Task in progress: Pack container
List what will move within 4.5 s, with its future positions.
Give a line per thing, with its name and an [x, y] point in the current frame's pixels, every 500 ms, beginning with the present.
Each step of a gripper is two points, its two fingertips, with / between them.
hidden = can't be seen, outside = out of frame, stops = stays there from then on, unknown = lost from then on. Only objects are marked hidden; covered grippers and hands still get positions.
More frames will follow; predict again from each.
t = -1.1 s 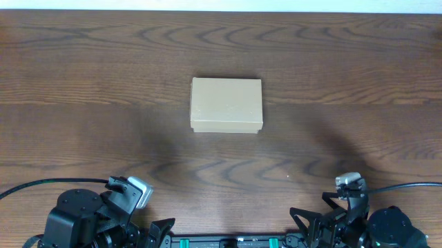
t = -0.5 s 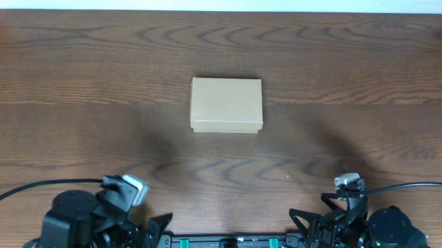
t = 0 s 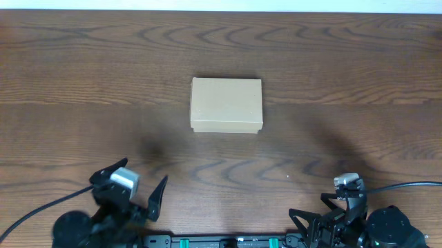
robot's left gripper: [129, 159]/[166, 177] [137, 147]/[169, 157] [134, 146]/[167, 155] stops
robot's right gripper: [290, 210]/[320, 196] [290, 210]/[320, 196] [290, 210]/[320, 196] [290, 210]/[320, 196] [283, 187]/[316, 168] [263, 185]/[291, 162] stops

